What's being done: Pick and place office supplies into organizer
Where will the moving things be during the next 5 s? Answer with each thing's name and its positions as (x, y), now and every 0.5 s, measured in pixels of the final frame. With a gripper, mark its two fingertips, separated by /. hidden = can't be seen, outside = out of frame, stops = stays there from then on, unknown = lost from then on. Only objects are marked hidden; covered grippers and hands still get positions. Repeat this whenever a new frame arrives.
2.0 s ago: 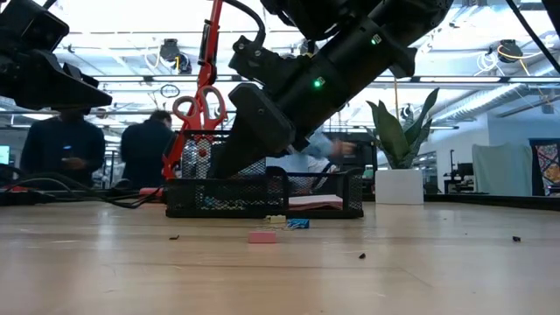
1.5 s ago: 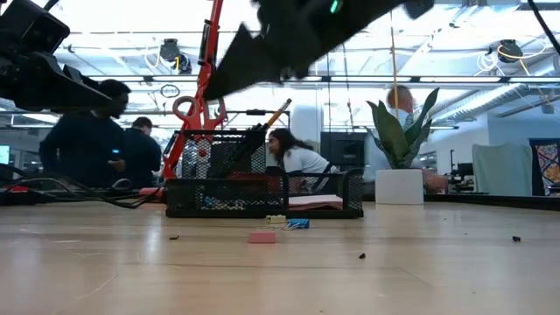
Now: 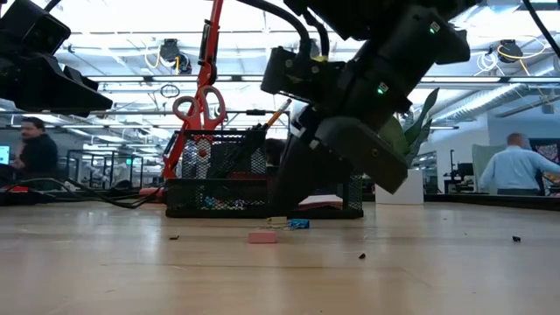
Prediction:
blue binder clip: (297, 224) (311, 226) (310, 226) (310, 226) (312, 226) (316, 226) (318, 226) (312, 228) (307, 230) (310, 231) (315, 232)
yellow binder clip: (277, 220) (293, 234) (308, 236) stops
robot's right gripper: (268, 230)/(268, 230) (291, 260)/(291, 260) (268, 176)/(268, 176) (264, 223)/(264, 223) (303, 258)/(303, 258) (321, 238)/(321, 238) (291, 207)/(291, 207) (305, 239)/(305, 239) (332, 254)/(332, 254) (277, 181)/(277, 181) (265, 204)/(265, 204)

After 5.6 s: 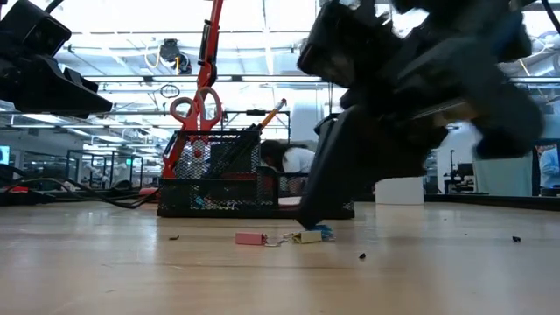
blue binder clip: (322, 233) (384, 238) (434, 242) stops
robot's left gripper: (110, 107)/(108, 107) (110, 107)/(108, 107) (110, 107)/(108, 107) (110, 109)/(108, 108) (112, 112)/(110, 111) (110, 119)/(108, 119) (109, 117)/(108, 117) (101, 126)/(99, 126) (100, 128)/(98, 129) (97, 126)/(94, 126) (96, 126)/(93, 126)
robot's right gripper: (303, 254)/(303, 254) (364, 278)/(364, 278) (376, 196)/(371, 195) (446, 170)/(389, 171) (402, 157)/(345, 145) (410, 141)/(382, 166) (391, 181)/(408, 209) (358, 228)/(396, 252) (422, 285)/(454, 292) (460, 299)/(489, 305) outside

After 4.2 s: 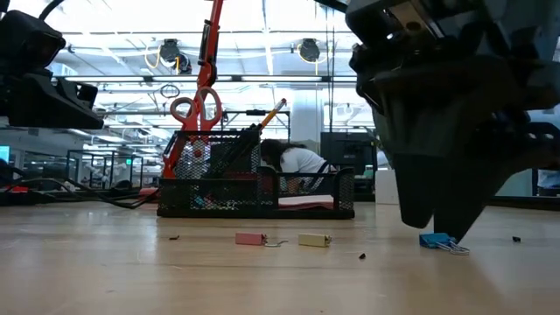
blue binder clip: (439, 242) (438, 243) (437, 244) (434, 245) (428, 243) (434, 233) (422, 228) stops
robot's left gripper: (101, 126)/(99, 126) (96, 126)/(93, 126) (96, 126)/(93, 126) (96, 126)/(93, 126) (96, 126)/(93, 126) (96, 126)/(93, 126) (96, 126)/(93, 126) (94, 131)/(92, 131) (96, 127)/(93, 127) (97, 124)/(95, 124) (109, 114)/(107, 113)
robot's right gripper: (444, 294)/(473, 299) (451, 303)/(479, 310) outside outside outside (438, 283)/(438, 283) (367, 192)/(367, 192) (364, 167)/(363, 168) (426, 193)/(386, 183) (427, 194)/(370, 176) (462, 260)/(401, 234)

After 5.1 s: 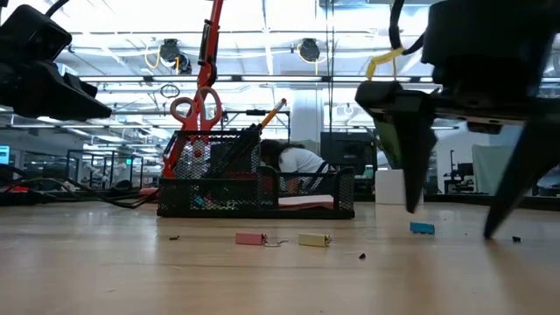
blue binder clip: (422, 228) (422, 228) (430, 229) (434, 230) (433, 230) (410, 227) (380, 222) (357, 219) (357, 219) (357, 220) (324, 186)
robot's right gripper: (454, 257)/(394, 232) (450, 264)/(397, 250) (448, 272)/(411, 263) (433, 265)/(411, 260) (420, 261)/(412, 259) (364, 190)/(364, 190) (338, 175)/(327, 174) (362, 215)/(342, 212) (351, 248)/(337, 241) (351, 252)/(347, 250) (315, 210)/(314, 210)

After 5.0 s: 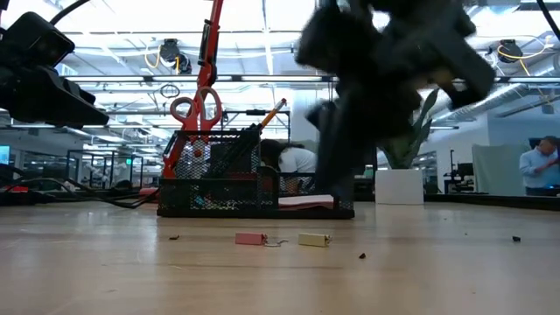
blue binder clip: (324, 186) (235, 110) (205, 187) (205, 199) stops
robot's left gripper: (106, 121)/(105, 120) (107, 121)/(105, 120) (108, 118)/(106, 117) (107, 121)/(105, 120) (106, 121)/(104, 120) (81, 101)/(78, 100) (95, 88)/(91, 87) (195, 118)/(192, 114) (314, 155)/(336, 143) (314, 188)/(328, 181) (310, 229)/(325, 230)
robot's right gripper: (315, 210)/(314, 210) (230, 124)/(230, 124) (215, 167)/(216, 167) (215, 167)/(217, 165) (209, 116)/(211, 115) (250, 36)/(250, 36) (328, 56)/(328, 56) (341, 43)/(341, 44) (355, 40)/(355, 40) (394, 32)/(394, 32) (396, 41)/(396, 41)

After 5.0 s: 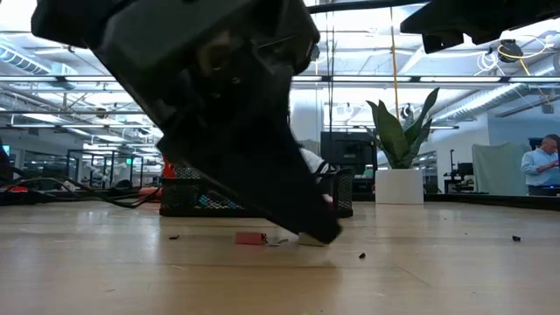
yellow binder clip: (314, 240) (317, 240) (317, 240) (332, 241) (326, 157) hidden (222, 192) (225, 199) (227, 203) stops
robot's left gripper: (310, 229)/(325, 230) (307, 247)/(321, 253) (298, 252)/(307, 261) (318, 241)/(322, 245) (313, 128)/(315, 128) (227, 124)/(227, 126) (228, 172)/(229, 176) (228, 174)/(232, 180) (228, 172)/(234, 182) (277, 118)/(277, 108) (250, 97)/(249, 96)

